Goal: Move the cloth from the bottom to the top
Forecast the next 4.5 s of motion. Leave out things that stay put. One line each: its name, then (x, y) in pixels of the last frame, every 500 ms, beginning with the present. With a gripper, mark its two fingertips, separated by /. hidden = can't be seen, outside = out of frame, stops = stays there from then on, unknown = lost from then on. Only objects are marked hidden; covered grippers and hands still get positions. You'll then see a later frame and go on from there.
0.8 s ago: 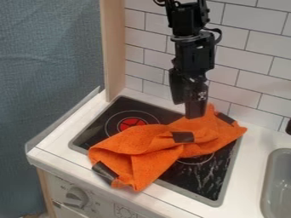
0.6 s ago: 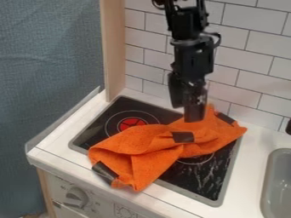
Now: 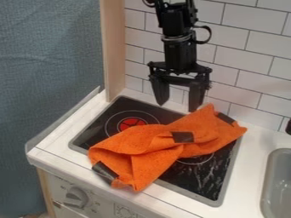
orange cloth: (164, 147) (164, 147) (164, 147) (166, 147) (171, 141) (175, 136) (176, 135) (172, 136) stops
black robot gripper: (161, 105)/(192, 112) (159, 105)/(194, 114) (165, 125)/(199, 129) (169, 146)/(200, 147) (170, 145)/(201, 147) (168, 140)/(195, 149) (163, 139)/(183, 153) (158, 137)/(175, 152) (162, 125)/(182, 138) (156, 99)/(178, 112)

